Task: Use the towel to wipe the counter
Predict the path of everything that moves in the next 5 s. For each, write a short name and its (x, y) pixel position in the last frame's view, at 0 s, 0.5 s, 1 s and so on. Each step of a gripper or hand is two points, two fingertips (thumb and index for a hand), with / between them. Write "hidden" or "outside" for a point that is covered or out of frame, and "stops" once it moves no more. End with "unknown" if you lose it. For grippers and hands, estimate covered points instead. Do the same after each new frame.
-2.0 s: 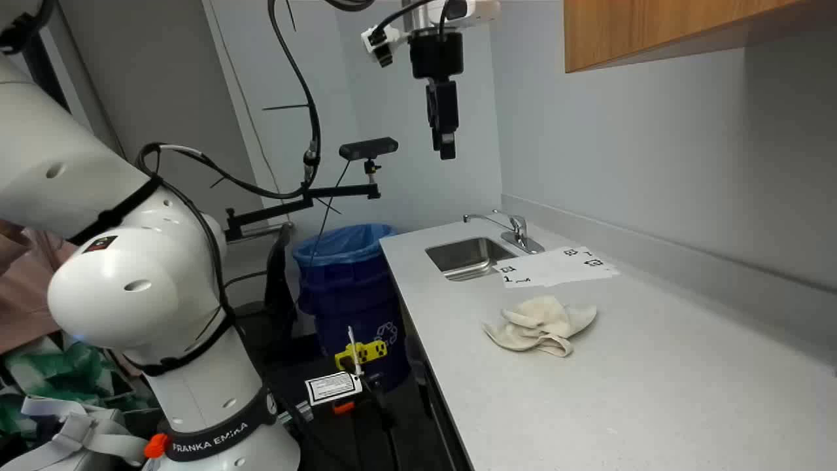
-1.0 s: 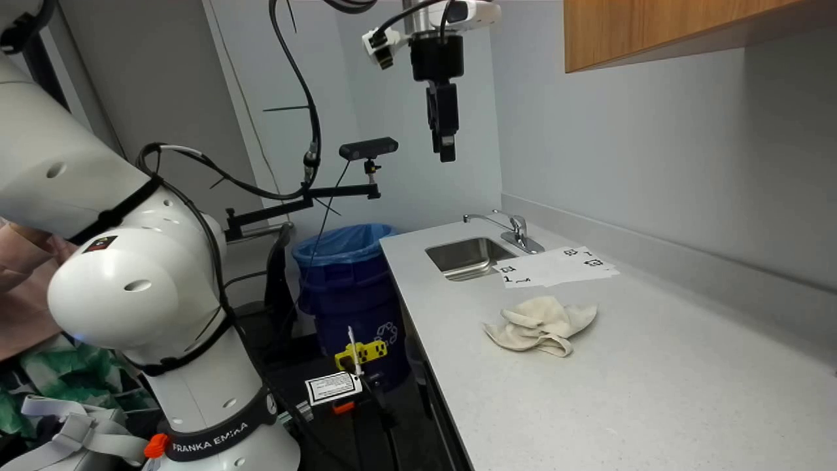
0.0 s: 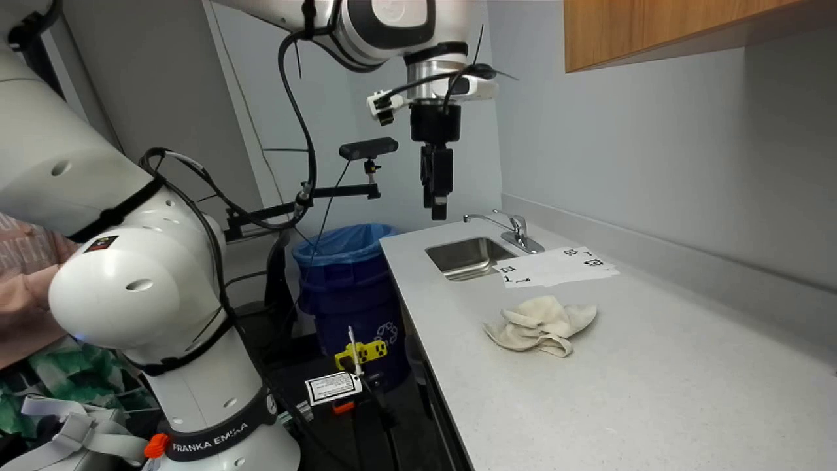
human hand: outside outside outside (25, 234)/(58, 245) (49, 264)/(78, 278) (68, 288)/(94, 304) outside outside outside (115, 329)/(137, 341) (106, 324)/(129, 337)
gripper: (440, 219)/(432, 209) (462, 261)/(448, 247) (491, 268)/(470, 256) (491, 269)/(470, 256) (486, 271)/(467, 257) (505, 289)/(483, 271) (528, 295)/(503, 278) (540, 305)/(513, 288) (552, 311)/(524, 295) (559, 322)/(531, 305) (552, 328)/(536, 318)

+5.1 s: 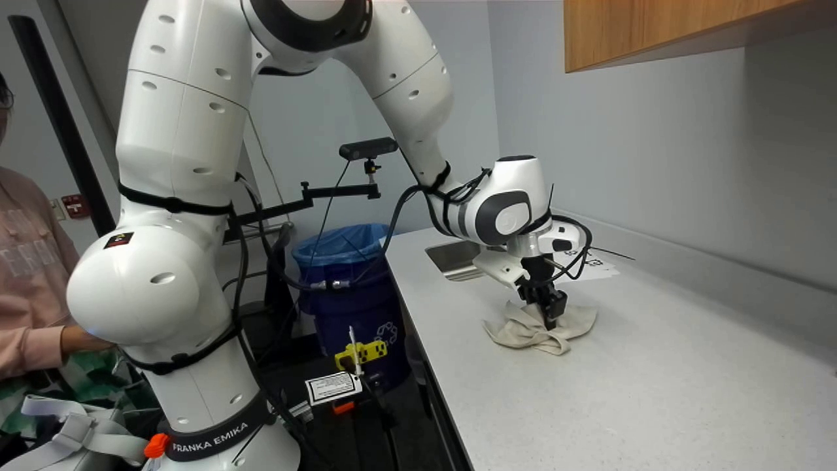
cream towel: (541, 327) (547, 319) (558, 316) (577, 322) (602, 336) (623, 345) (619, 347) (606, 365) (600, 369) stops
human hand: (105, 323)/(128, 336) (66, 297)/(92, 316) (35, 305)/(58, 323) (20, 314)/(39, 331) outside outside outside outside (12, 316)/(45, 333) (40, 301)/(68, 319) (68, 286)/(92, 305)
gripper: (550, 328)/(537, 319) (552, 315)/(549, 313) (565, 299)/(562, 297) (582, 314)/(579, 311) (606, 329)/(604, 326) (631, 332)/(629, 329) (620, 327)/(618, 323) (592, 332)/(581, 312) (575, 330)/(558, 301) (534, 319)/(519, 292) (533, 319)/(518, 292)

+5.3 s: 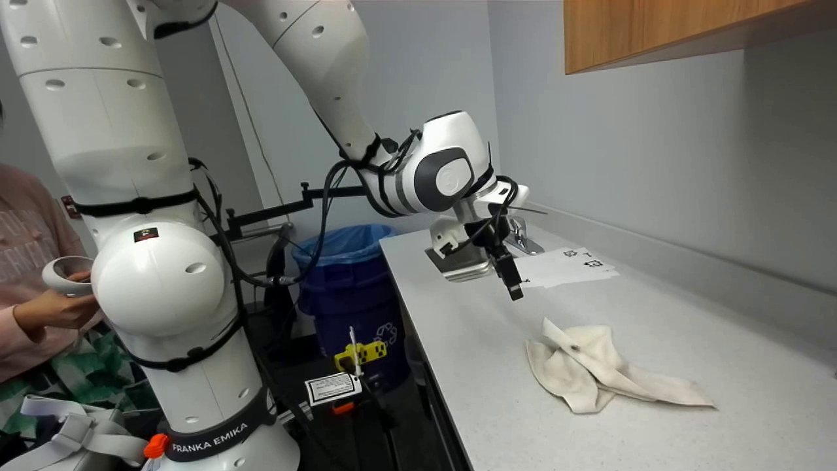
cream towel: (600, 369) (600, 369) (600, 369) (600, 369) (600, 369) (600, 369) (600, 370) (604, 373) (617, 382) (641, 405) (654, 423)
human hand: (86, 276)/(107, 296) (94, 273)/(115, 290) (102, 270)/(122, 285) (107, 273)/(128, 287) (115, 301)/(137, 316) (129, 329)/(150, 342) (134, 337)/(155, 350) (133, 346)/(153, 361) (118, 357)/(137, 375) (85, 376)/(101, 392) (66, 376)/(83, 394)
gripper: (517, 296)/(504, 275) (536, 287)/(520, 273) (538, 291)/(521, 277) (538, 292)/(522, 278) (560, 307)/(542, 291) (588, 330)/(564, 311) (599, 348)/(573, 329) (600, 369)/(582, 355) (609, 379)/(606, 376) (629, 401)/(627, 399) (645, 427)/(643, 423)

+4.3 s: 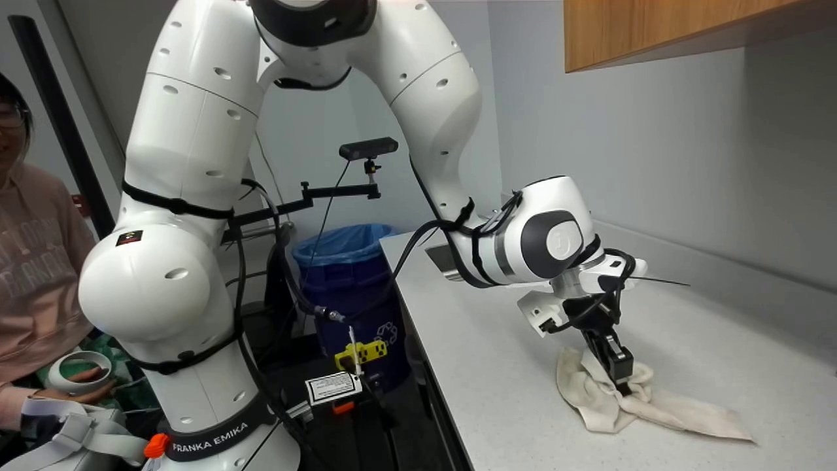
cream towel: (634, 396) (654, 421) (652, 423) (628, 400) (605, 377) (621, 398) (643, 431) (627, 418) (586, 370) (596, 373) (626, 414)
human hand: (98, 372)/(115, 386) (58, 384)/(73, 403) (95, 354)/(115, 370) (129, 326)/(150, 340) (105, 339)/(125, 352) (65, 360)/(82, 376) (70, 350)/(87, 366) (106, 323)/(125, 336) (126, 304)/(147, 317) (82, 323)/(102, 336) (57, 349)/(77, 364)
gripper: (622, 392)/(620, 390) (641, 419)/(638, 415) (647, 434)/(645, 430) (618, 397)/(616, 394) (585, 363)/(583, 361) (612, 394)/(610, 391) (636, 434)/(634, 429) (633, 432)/(631, 428) (576, 364)/(574, 362) (584, 363)/(582, 361) (622, 409)/(620, 406)

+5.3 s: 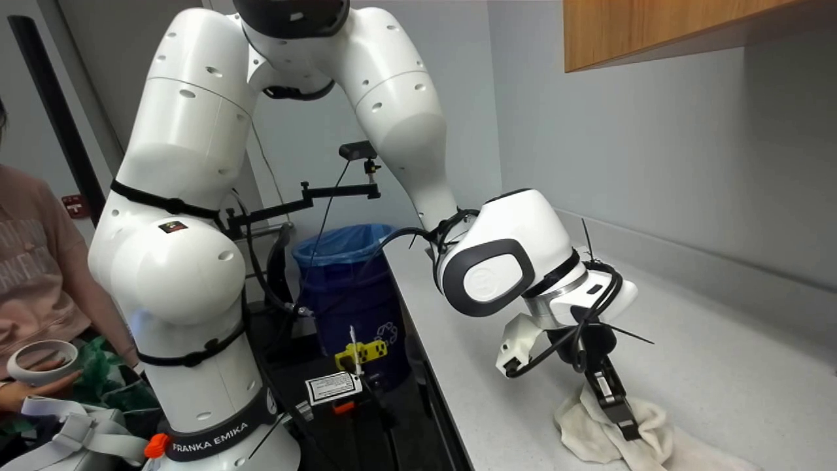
cream towel: (636, 440) (631, 432) (608, 387) (591, 363) (606, 379) (594, 373) (572, 341) (576, 338) (593, 353) (609, 368) (604, 380)
human hand: (59, 357)/(81, 373) (112, 323)/(132, 335) (123, 307)/(144, 323) (101, 309)/(122, 321) (61, 307)/(85, 317) (72, 274)/(97, 286) (78, 268)/(104, 286) (80, 286)/(105, 301) (94, 317)/(117, 329) (105, 343)/(125, 352) (74, 300)/(102, 310)
gripper: (631, 434)/(630, 430) (632, 438)/(630, 434) (590, 369)/(587, 367) (579, 355)/(577, 352) (601, 381)/(599, 378) (583, 364)/(581, 361) (564, 330)/(562, 328) (569, 327)/(567, 324) (590, 339)/(587, 336) (603, 359)/(601, 356) (592, 374)/(590, 370)

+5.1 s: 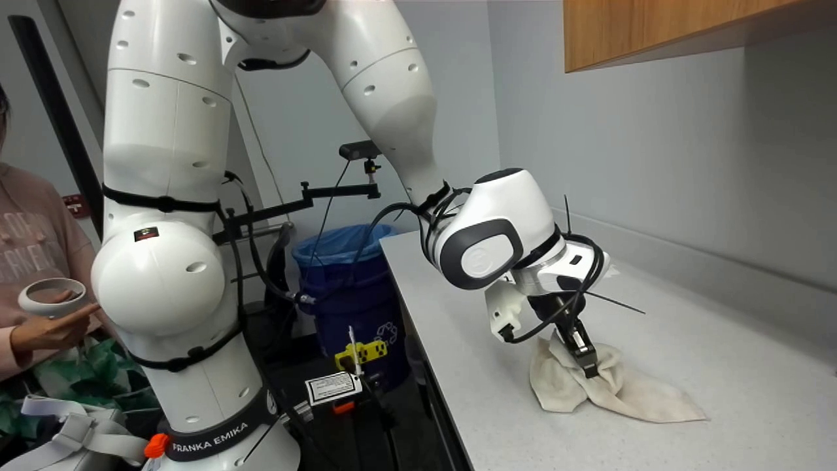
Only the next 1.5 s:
human hand: (69, 294)/(99, 305) (29, 264)/(71, 270) (5, 227)/(48, 232) (3, 199)/(41, 203)
gripper: (591, 373)/(589, 369) (582, 372)/(568, 350) (578, 367)/(553, 337) (589, 349)/(557, 323)

